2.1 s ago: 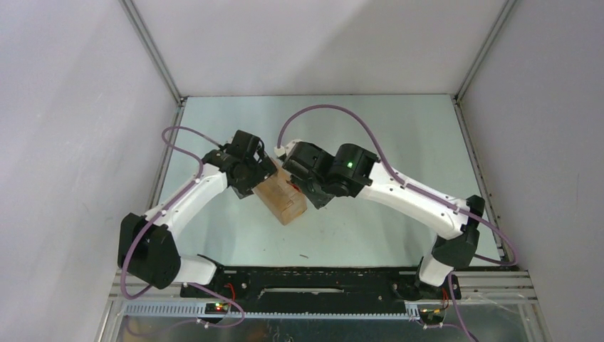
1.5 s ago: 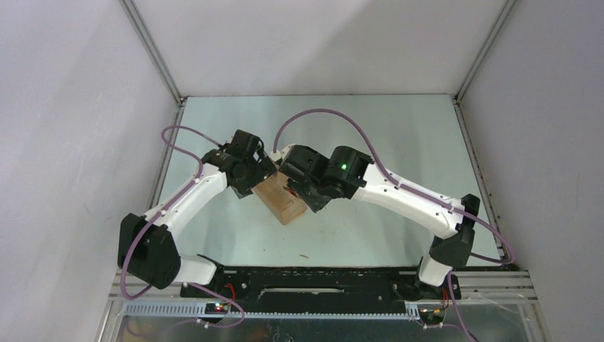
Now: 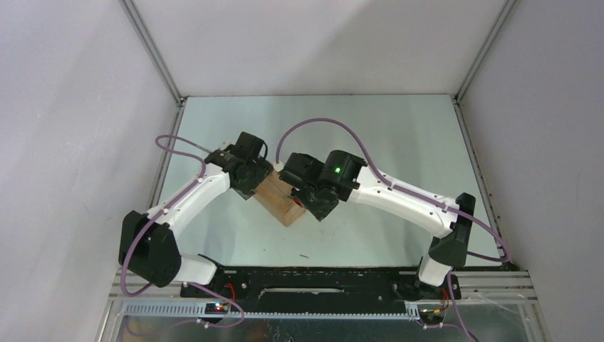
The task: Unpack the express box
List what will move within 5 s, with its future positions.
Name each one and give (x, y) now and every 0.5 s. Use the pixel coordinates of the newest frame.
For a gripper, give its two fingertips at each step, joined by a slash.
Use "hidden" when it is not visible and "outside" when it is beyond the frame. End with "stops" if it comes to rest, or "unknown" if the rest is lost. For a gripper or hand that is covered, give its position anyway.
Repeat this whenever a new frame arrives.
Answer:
red utility knife: (304, 205) (315, 207) (325, 210) (327, 193) (322, 192) (322, 196) (322, 197) (323, 190) (327, 178) (330, 176) (339, 181)
robot's left gripper: (253, 191)/(268, 173) (253, 191)/(268, 173) (251, 191)/(270, 171) (257, 172)/(281, 159) (290, 167)/(308, 165) (301, 180)/(310, 183) (306, 187)/(308, 191) (312, 182)/(312, 182) (313, 174)/(313, 174) (315, 172)/(315, 172) (263, 177)/(285, 162)
robot's right gripper: (320, 215)/(323, 212) (330, 222)/(333, 219) (342, 222)/(345, 219) (343, 210)/(347, 209) (337, 209)/(339, 209) (341, 212)/(342, 211) (341, 214)/(342, 213) (331, 201)/(337, 199) (339, 177)/(341, 178) (340, 175)/(341, 176) (354, 186)/(355, 187)

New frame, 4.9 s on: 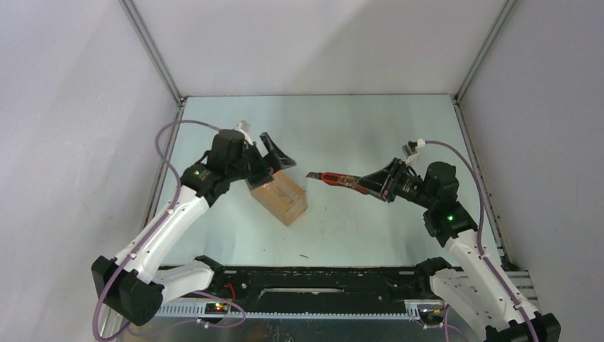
red utility knife: (339, 180) (339, 187) (339, 194) (340, 200) stops
robot's left gripper: (274, 176)/(294, 162) (226, 182)/(247, 165) (238, 189)/(254, 169) (232, 205)/(248, 184) (226, 195)/(250, 178) (249, 202)/(274, 188) (255, 202)/(278, 185) stops
robot's right gripper: (354, 181)/(355, 183) (351, 206)/(352, 207) stops

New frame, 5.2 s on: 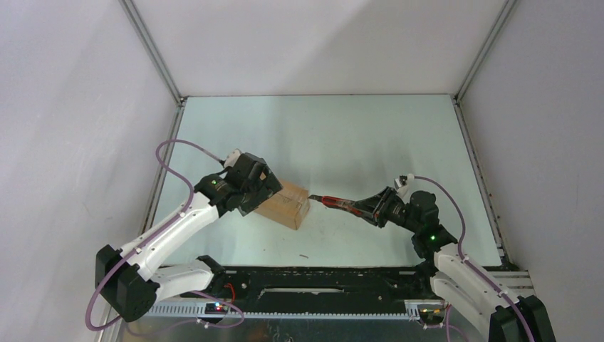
red utility knife: (340, 204) (340, 204) (339, 203) (336, 206) (332, 210) (327, 212) (327, 210) (327, 198) stops
robot's left gripper: (257, 204)/(280, 187) (258, 204)/(281, 187) (258, 205)/(281, 189) (259, 205)/(282, 189) (265, 204)/(287, 187) (272, 207)/(292, 188) (277, 207)/(296, 187) (275, 205)/(296, 186) (267, 204)/(288, 187) (275, 203)/(287, 190) (276, 203)/(285, 192)
robot's right gripper: (350, 205)/(351, 207) (350, 204)/(351, 206) (349, 204)/(350, 206) (347, 205)/(348, 207) (342, 208)/(342, 210) (334, 211)/(335, 212) (334, 209)/(335, 211) (332, 195)/(333, 196) stops

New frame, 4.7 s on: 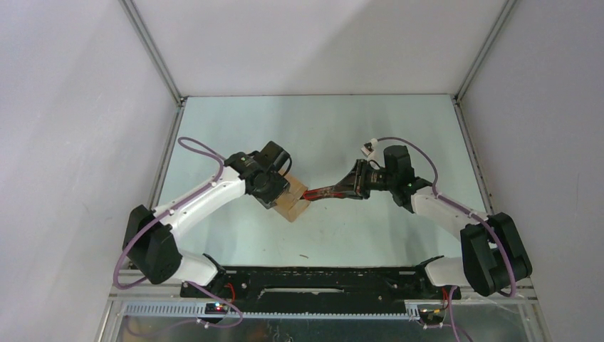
brown cardboard box: (284, 193) (284, 195) (284, 195) (282, 195) (282, 195) (282, 195) (280, 195) (279, 195) (278, 193) (272, 191) (271, 189)
red utility knife: (327, 193) (327, 195) (329, 196) (324, 200) (322, 203) (323, 204) (320, 209) (321, 211) (315, 215) (333, 210) (341, 190)
robot's left gripper: (276, 202)/(286, 192) (276, 203)/(285, 192) (276, 203)/(285, 192) (276, 204)/(284, 193) (276, 205)/(283, 193) (276, 206)/(284, 194) (275, 204)/(282, 192) (273, 204)/(280, 192) (272, 206)/(280, 194) (262, 200)/(273, 191) (221, 196)/(241, 176)
robot's right gripper: (331, 191)/(333, 192) (331, 193)/(333, 194) (333, 195)/(334, 197) (330, 200)/(332, 202) (328, 202)/(329, 203) (326, 206)/(328, 207) (323, 214)/(325, 215) (328, 215)/(330, 216) (320, 219)/(321, 220) (344, 217)/(345, 218) (348, 195)/(350, 196)

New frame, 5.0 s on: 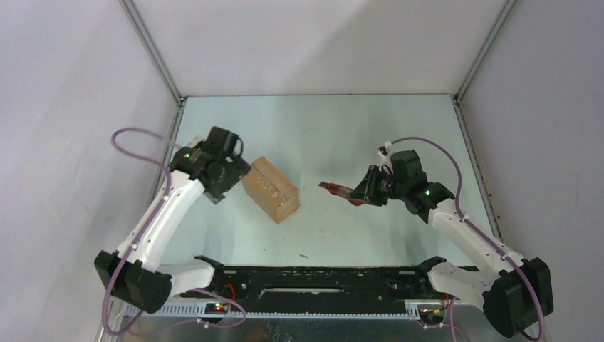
red utility knife: (342, 192) (332, 193) (323, 199) (333, 193) (329, 159) (310, 169) (317, 181) (316, 186) (314, 189) (316, 188) (328, 193)
robot's left gripper: (225, 194)/(245, 174) (219, 207)/(234, 189) (259, 166)/(280, 153) (264, 156)/(289, 144) (257, 215)/(283, 202) (250, 217)/(275, 203) (242, 216)/(267, 200) (243, 211)/(264, 190) (249, 202)/(268, 181) stops
robot's right gripper: (348, 197)/(351, 198) (322, 189)/(325, 188) (315, 210)/(318, 209) (347, 200)/(350, 200) (334, 164)/(337, 163) (318, 175)/(321, 174) (323, 186)/(326, 185) (320, 193)/(323, 192) (321, 196)/(324, 195) (321, 195)/(324, 194) (344, 188)/(347, 187)

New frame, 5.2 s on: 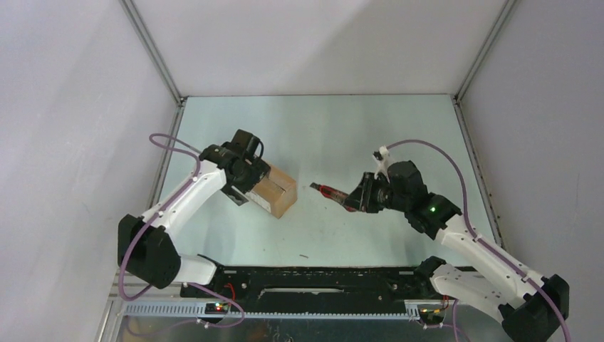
red utility knife: (335, 196) (327, 205) (322, 200) (322, 199) (322, 198) (323, 198) (324, 198) (322, 200) (319, 201) (316, 203) (313, 204)
robot's left gripper: (247, 198)/(265, 177) (249, 189)/(270, 170) (245, 189)/(268, 172) (226, 181)/(246, 161) (224, 184)/(241, 162) (227, 185)/(242, 163) (227, 188)/(242, 166) (227, 189)/(242, 167) (227, 191)/(240, 168) (218, 188)/(235, 165) (224, 197)/(235, 172)
robot's right gripper: (343, 201)/(346, 202) (334, 213)/(335, 214) (329, 205)/(330, 207) (331, 208)/(332, 210) (330, 204)/(331, 206) (332, 206)/(332, 208) (331, 205)/(331, 207) (329, 206)/(330, 208) (325, 209)/(326, 211) (323, 210)/(324, 212) (319, 209)/(320, 211)

